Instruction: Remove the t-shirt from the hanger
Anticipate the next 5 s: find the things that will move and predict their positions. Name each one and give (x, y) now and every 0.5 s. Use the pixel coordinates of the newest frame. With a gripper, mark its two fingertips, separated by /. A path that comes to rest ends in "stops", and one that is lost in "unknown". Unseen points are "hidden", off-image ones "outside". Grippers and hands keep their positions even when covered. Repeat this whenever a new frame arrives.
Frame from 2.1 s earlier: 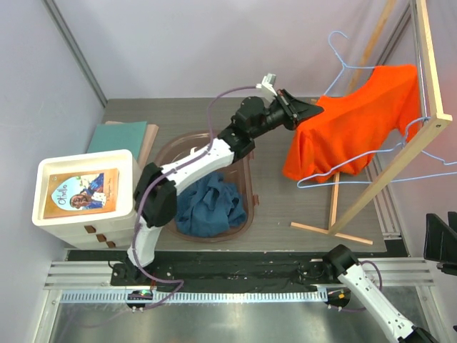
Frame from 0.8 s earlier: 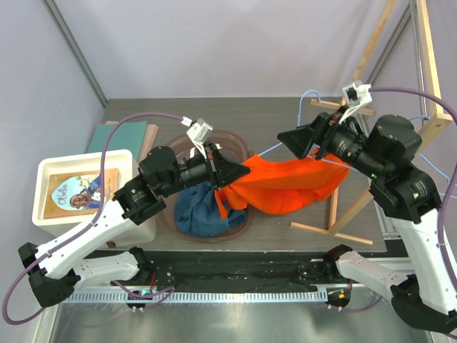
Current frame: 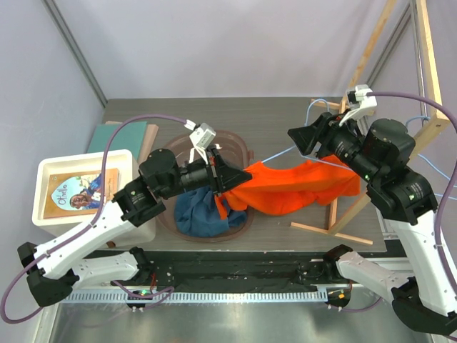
orange t-shirt: (288, 186) (286, 184) (277, 179) (272, 176) (261, 172) (243, 171) (248, 184) (240, 164) (212, 113) (205, 146) (213, 176)
light blue wire hanger: (303, 157) (301, 155) (294, 146) (292, 141) (289, 134) (285, 128) (278, 127) (269, 134) (291, 147) (285, 147) (281, 149)
robot's left gripper: (252, 174)/(252, 174) (251, 173)/(251, 173) (228, 162)/(238, 171) (219, 172)/(226, 176) (198, 164)/(198, 164) (162, 164)/(162, 164) (200, 159)/(200, 159) (232, 116)/(232, 116) (176, 25)/(176, 25) (192, 71)/(192, 71) (208, 163)/(208, 163)
robot's right gripper: (291, 129)/(306, 126) (294, 126)/(298, 125) (291, 115)/(291, 115) (298, 106)/(298, 106) (294, 100)/(295, 100) (303, 95)/(304, 95) (286, 92)/(286, 92) (289, 94)/(289, 93) (310, 102)/(310, 102) (299, 106)/(299, 106) (295, 109)/(296, 108)

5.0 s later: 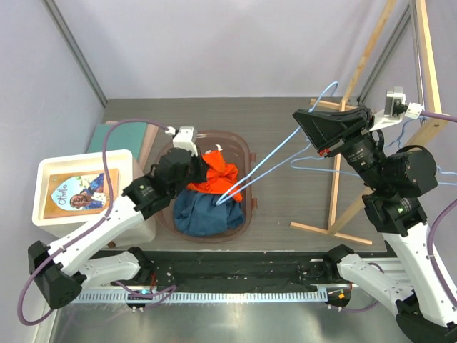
light blue wire hanger: (281, 149) (275, 148) (272, 147) (275, 144) (276, 142) (284, 146) (299, 138) (314, 129) (357, 111) (384, 111) (390, 119)
robot's left gripper: (208, 163)/(208, 163) (184, 159)/(206, 159) (196, 153)/(207, 166) (224, 165)/(231, 177) (222, 172)/(230, 183) (224, 173)/(224, 173) (216, 169)/(216, 169) (257, 150)/(257, 150) (299, 124)/(299, 124) (318, 126)/(318, 126) (321, 132)/(321, 132)
robot's right gripper: (295, 109)/(296, 108) (291, 110)/(291, 110) (281, 114)/(281, 114) (277, 114)/(277, 113) (279, 111)/(279, 111) (274, 114)/(280, 111) (295, 121)/(313, 105) outside outside outside outside

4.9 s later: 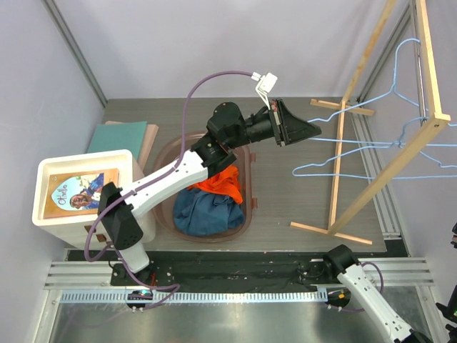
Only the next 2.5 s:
light blue wire hanger: (391, 116) (388, 125) (379, 118) (388, 122) (391, 124) (391, 125)
light blue wire hanger: (398, 159) (398, 162) (398, 160) (388, 157) (400, 153) (407, 147)
robot's left gripper: (321, 129)/(321, 129) (320, 141)/(320, 141) (294, 149)/(302, 156) (247, 157)/(257, 166) (218, 196)/(225, 205) (215, 217)/(218, 226)
robot's right gripper: outside outside (419, 177)/(429, 175) (306, 175)/(311, 164) (277, 193)/(278, 184) (285, 213)/(293, 210)

